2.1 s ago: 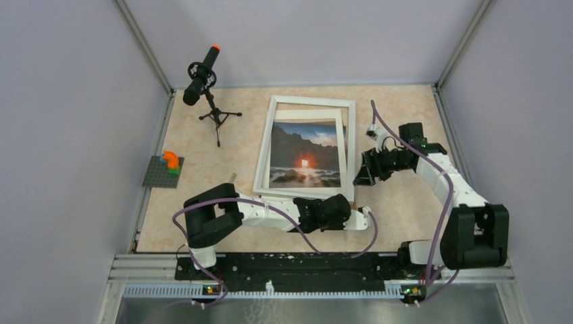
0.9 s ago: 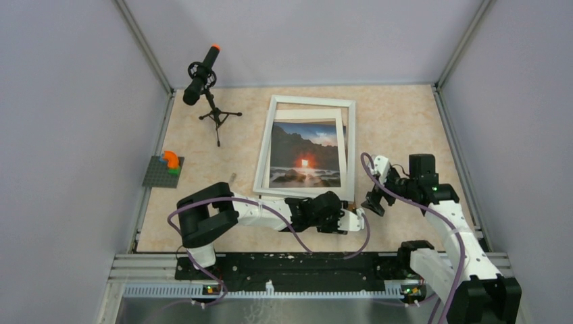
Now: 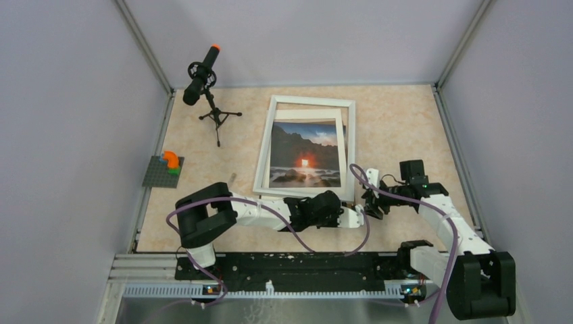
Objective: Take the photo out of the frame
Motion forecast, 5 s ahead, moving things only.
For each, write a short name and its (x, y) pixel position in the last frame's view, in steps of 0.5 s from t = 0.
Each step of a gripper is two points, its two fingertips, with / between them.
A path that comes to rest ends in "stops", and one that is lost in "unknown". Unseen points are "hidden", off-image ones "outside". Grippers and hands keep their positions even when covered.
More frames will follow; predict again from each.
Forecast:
robot's left gripper: (334, 210)/(334, 217) (337, 211)/(337, 214) (339, 207)/(340, 214) (341, 213)/(341, 213) (339, 216)/(339, 216) (331, 201)/(332, 213) (259, 179)/(260, 196) (261, 205)/(255, 220) (268, 203)/(263, 217) (268, 207)/(266, 213) (270, 209)/(268, 215)
robot's right gripper: (359, 211)/(361, 198) (358, 206)/(361, 196) (358, 202)/(361, 192) (359, 204)/(362, 189) (354, 208)/(354, 198) (352, 206)/(353, 196) (349, 200)/(350, 190) (335, 209)/(335, 206) (328, 208)/(328, 208) (324, 205)/(324, 205) (324, 205)/(324, 205)

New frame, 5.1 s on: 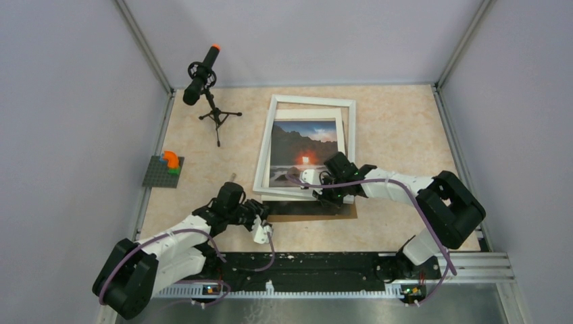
sunset landscape photo: (307, 166) (307, 166) (307, 166) (307, 166) (306, 170) (305, 174) (305, 181) (312, 178) (315, 138) (317, 92) (317, 82)
robot's left gripper: (269, 208)/(267, 214) (267, 208)/(266, 211) (275, 209)/(273, 213) (284, 206)/(282, 211) (288, 205)/(288, 206) (285, 212)/(285, 212) (292, 204)/(292, 204) (290, 166)/(290, 166) (290, 99)/(290, 99) (287, 48)/(287, 48) (300, 89)/(300, 89)
robot's right gripper: (324, 204)/(324, 204) (324, 205)/(324, 205) (324, 205)/(324, 205) (324, 205)/(324, 205) (324, 205)/(324, 205) (327, 211)/(330, 198) (330, 173)/(341, 151) (353, 131)/(373, 114) (365, 115)/(388, 102) (370, 112)/(395, 101) (376, 113)/(402, 105)

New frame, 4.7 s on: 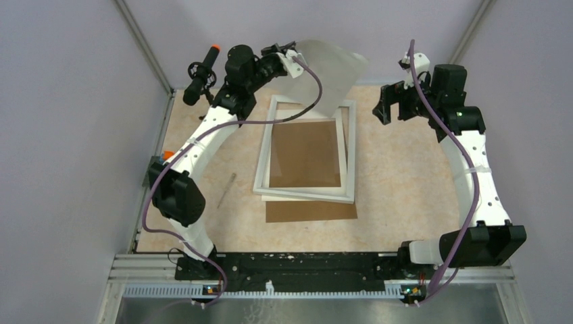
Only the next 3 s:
sunset landscape photo: (321, 75) (314, 91) (311, 122) (309, 144) stops
robot's left gripper: (294, 43)/(294, 43) (298, 125)/(298, 125) (293, 172)/(293, 172) (293, 168)/(288, 181) (285, 154)/(278, 180) (258, 100)/(272, 122) (224, 153)/(245, 158)
robot's right gripper: (375, 110)/(400, 100) (376, 113)/(401, 105) (373, 116)/(397, 108) (371, 122)/(394, 114) (369, 131)/(391, 123) (366, 122)/(387, 114) (369, 155)/(389, 151)

